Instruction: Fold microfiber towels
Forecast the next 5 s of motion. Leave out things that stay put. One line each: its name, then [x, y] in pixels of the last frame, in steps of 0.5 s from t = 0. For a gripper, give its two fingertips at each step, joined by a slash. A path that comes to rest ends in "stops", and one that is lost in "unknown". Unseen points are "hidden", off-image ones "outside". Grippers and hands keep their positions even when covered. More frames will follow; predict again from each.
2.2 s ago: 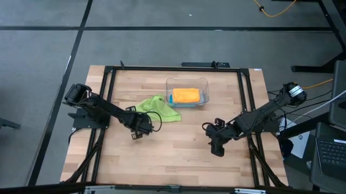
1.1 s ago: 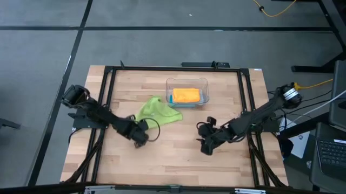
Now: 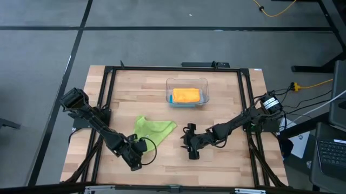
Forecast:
green microfiber towel: [152, 132] [152, 132] [152, 132] [152, 132] [152, 132] [158, 134] [171, 137] [181, 135] [185, 124] [184, 137] [182, 152]
robot's left gripper: [143, 155]/[143, 155] [143, 155]/[143, 155] [143, 155]/[143, 155] [143, 155]/[143, 155] [143, 155]/[143, 155] [146, 155]/[146, 155] [164, 157]/[164, 157] [163, 134]/[163, 134] [164, 113]/[164, 113] [160, 135]/[160, 135] [153, 149]/[153, 149]
robot's right gripper: [181, 147]/[181, 139] [181, 146]/[180, 138] [178, 136]/[177, 128] [174, 132]/[173, 124] [175, 126]/[175, 126] [178, 131]/[178, 131] [191, 132]/[191, 132] [201, 130]/[201, 130] [206, 104]/[206, 104] [211, 132]/[211, 132] [214, 147]/[214, 147]

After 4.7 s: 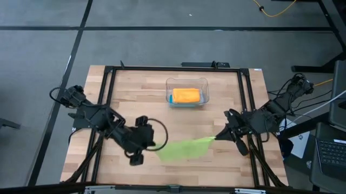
green microfiber towel: [184, 149] [181, 155] [177, 138] [177, 135] [178, 139] [182, 152] [183, 154] [179, 138] [178, 131] stops
robot's left gripper: [156, 143]/[156, 143] [154, 140]/[154, 140] [152, 124]/[152, 124] [150, 120]/[150, 120] [153, 137]/[153, 137] [162, 156]/[162, 156] [152, 152]/[152, 152] [155, 130]/[155, 130] [149, 113]/[149, 113] [160, 132]/[160, 132] [160, 146]/[160, 146]
robot's right gripper: [215, 139]/[215, 139] [207, 138]/[207, 138] [193, 121]/[193, 121] [191, 110]/[191, 110] [194, 127]/[194, 127] [202, 145]/[202, 144] [218, 134]/[218, 134] [200, 125]/[200, 125] [190, 103]/[191, 103] [195, 118]/[195, 118] [204, 129]/[204, 129]

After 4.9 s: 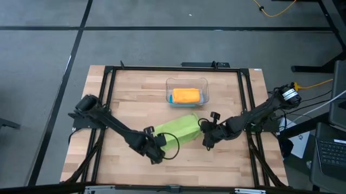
robot's left gripper: [159, 145]/[159, 145] [161, 151]/[161, 152] [163, 150]/[165, 155] [161, 134]/[163, 138] [157, 134]/[158, 138] [159, 135]/[160, 139] [159, 135]/[161, 139] [160, 135]/[162, 139] [158, 128]/[160, 132] [162, 129]/[164, 133] [159, 125]/[160, 129]
robot's right gripper: [202, 128]/[203, 128] [205, 136]/[206, 133] [206, 137]/[207, 134] [197, 124]/[199, 120] [192, 117]/[194, 114] [210, 114]/[213, 111] [210, 114]/[213, 111] [211, 112]/[213, 109] [211, 112]/[214, 110] [195, 126]/[197, 123] [169, 144]/[170, 140]

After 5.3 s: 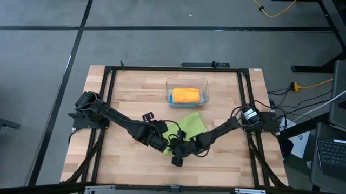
green microfiber towel: [182, 133] [183, 146] [192, 142] [192, 142] [192, 142] [192, 143] [192, 143] [191, 144] [189, 147] [187, 145] [187, 141]
robot's left gripper: [159, 125]/[161, 130] [159, 126]/[161, 131] [162, 128]/[164, 132] [182, 153]/[182, 158] [185, 162]/[183, 169] [185, 162]/[181, 168] [186, 160]/[182, 166] [184, 162]/[183, 163] [182, 166]/[182, 166] [180, 161]/[180, 161] [179, 140]/[179, 140]
robot's right gripper: [169, 150]/[170, 146] [188, 169]/[187, 166] [202, 158]/[202, 154] [205, 161]/[204, 157] [204, 164]/[204, 159] [204, 169]/[203, 161] [203, 167]/[203, 159] [201, 162]/[201, 161] [200, 166]/[200, 165] [197, 157]/[197, 156] [194, 137]/[194, 136]

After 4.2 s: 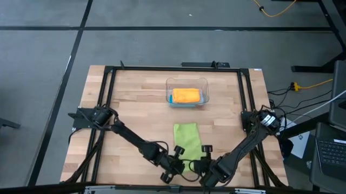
green microfiber towel: [188, 148] [187, 144] [187, 139] [186, 135] stops
robot's left gripper: [182, 169]/[182, 169] [179, 151]/[179, 151] [179, 137]/[179, 137] [175, 131]/[175, 132] [175, 123]/[175, 126] [166, 121]/[166, 125] [147, 120]/[148, 124] [146, 120]/[148, 124] [146, 110]/[146, 114] [139, 107]/[139, 110] [138, 108]/[138, 111]
robot's right gripper: [200, 162]/[200, 162] [195, 148]/[195, 148] [196, 131]/[196, 131] [194, 129]/[194, 127] [196, 131]/[197, 127] [199, 140]/[199, 137] [191, 154]/[191, 151] [188, 156]/[188, 152] [188, 156]/[188, 152] [188, 155]/[187, 151] [187, 153]/[187, 144]

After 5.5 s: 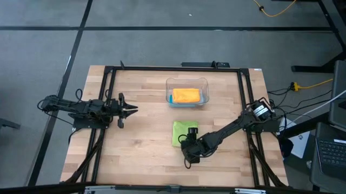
green microfiber towel: [185, 134] [184, 132] [183, 131] [180, 123] [185, 96] [184, 91] stops
robot's right gripper: [186, 148]/[186, 140] [185, 140]/[186, 135] [182, 137]/[182, 136] [182, 120]/[182, 120] [186, 93]/[186, 93] [185, 80]/[185, 80] [183, 87]/[183, 86] [187, 99]/[187, 95] [190, 96]/[189, 92] [176, 86]/[177, 82] [178, 91]/[179, 87]

